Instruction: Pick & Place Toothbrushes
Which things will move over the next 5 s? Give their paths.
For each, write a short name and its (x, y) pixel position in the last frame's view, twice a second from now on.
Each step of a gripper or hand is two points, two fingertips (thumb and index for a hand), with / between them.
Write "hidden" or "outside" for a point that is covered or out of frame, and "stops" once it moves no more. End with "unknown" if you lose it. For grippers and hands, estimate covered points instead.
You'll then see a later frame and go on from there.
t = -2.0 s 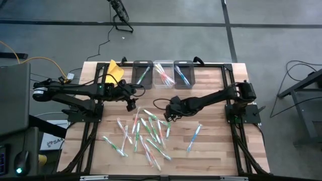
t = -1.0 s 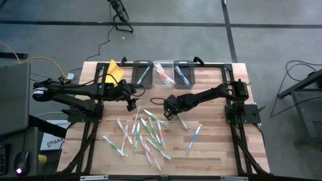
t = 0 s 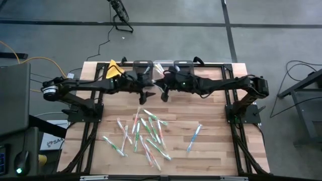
green wrapped toothbrush: (162, 89) (159, 85) (157, 84) (151, 80) (143, 75) (144, 74) (143, 75) stops
robot's left gripper: (154, 86)/(155, 93) (159, 85)/(158, 92) (158, 88)/(158, 89) (155, 84)/(155, 85) (140, 73)/(140, 73) (140, 73)/(141, 74) (138, 75)/(139, 77) (136, 73)/(140, 76) (135, 64)/(138, 67) (132, 70)/(135, 73) (135, 75)/(137, 79)
robot's right gripper: (154, 82)/(154, 81) (150, 77)/(151, 76) (150, 77)/(151, 76) (157, 76)/(160, 69) (167, 81)/(171, 73) (168, 81)/(173, 73) (169, 81)/(173, 73) (168, 79)/(173, 72) (165, 78)/(168, 73) (175, 81)/(175, 81) (190, 106)/(190, 106)

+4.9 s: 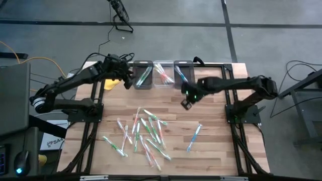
blue wrapped toothbrush: (194, 138) (194, 138) (194, 138) (192, 138) (192, 139) (190, 125) (188, 112) (186, 89) (184, 71) (183, 73) (182, 75)
robot's left gripper: (133, 73)/(136, 77) (136, 80)/(138, 84) stops
robot's right gripper: (189, 100)/(189, 100) (193, 124)/(197, 122) (194, 133)/(202, 131) (189, 137)/(197, 136) (190, 137)/(194, 136) (190, 130)/(190, 130) (185, 107)/(185, 107) (184, 78)/(184, 78) (182, 69)/(182, 69) (181, 70)/(183, 69) (182, 71)/(185, 69)

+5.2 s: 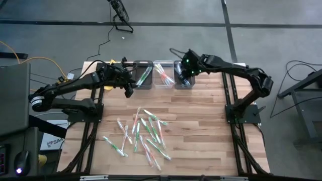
green wrapped toothbrush: (115, 146) (115, 146) (115, 146) (115, 146) hidden hidden hidden hidden hidden (144, 76) (143, 73)
robot's left gripper: (135, 82)/(137, 86) (128, 97)/(129, 101) (121, 119)/(120, 123) (115, 130)/(114, 135) (116, 139)/(112, 148) (112, 141)/(109, 146) (111, 139)/(111, 140) (122, 128)/(122, 128) (130, 95)/(130, 96) (137, 76)/(137, 76) (138, 73)/(139, 73)
robot's right gripper: (182, 76)/(184, 73) (179, 88)/(181, 85) stops

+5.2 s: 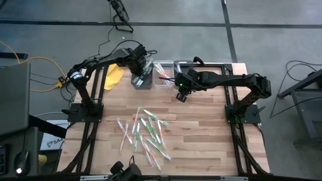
robot's left gripper: (140, 75)/(140, 75) (139, 76)/(140, 76) (135, 73)/(137, 76) (133, 70)/(136, 73) (134, 86)/(135, 89) (123, 110)/(124, 113) (125, 120)/(127, 123) (125, 123)/(128, 126) (126, 126)/(129, 129) (128, 128)/(131, 131) (127, 128)/(129, 132)

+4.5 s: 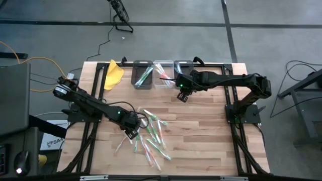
pink wrapped toothbrush: (124, 140) (123, 140) hidden hidden hidden (165, 74) stops
hand on the left: outside outside outside outside outside (147, 180)/(141, 176) (149, 180)/(143, 177) (152, 180)/(143, 174) (157, 179)/(141, 172) (160, 179)/(142, 172) (160, 179)/(140, 176)
robot's left gripper: (128, 128)/(131, 131) (127, 128)/(129, 132) (129, 129)/(129, 130) (145, 98)/(145, 99) (160, 77)/(160, 77) (169, 78)/(169, 78) (172, 83)/(172, 83) (172, 81)/(172, 82) (169, 82)/(169, 82) (171, 78)/(169, 81) (172, 73)/(170, 79)
robot's right gripper: (182, 89)/(185, 85) (182, 89)/(185, 86) (182, 89)/(185, 86) (182, 89)/(185, 86) (193, 82)/(196, 79) (200, 85)/(203, 83) (197, 85)/(201, 83) stops

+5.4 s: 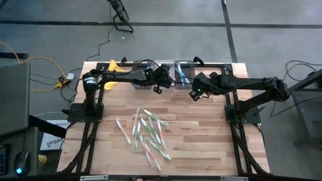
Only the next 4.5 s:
orange wrapped toothbrush: (123, 131) (123, 131) (123, 131) (123, 131) (123, 131) (123, 131) (126, 128) (134, 122) (153, 97) (160, 79)
robot's left gripper: (168, 76)/(168, 79) (148, 85)/(148, 85) (133, 108)/(133, 108) (123, 123)/(122, 125) (123, 125)/(120, 129) (123, 127)/(120, 131) (124, 128)/(124, 128) (131, 117)/(131, 117) (152, 91)/(152, 92) (163, 74)/(163, 75)

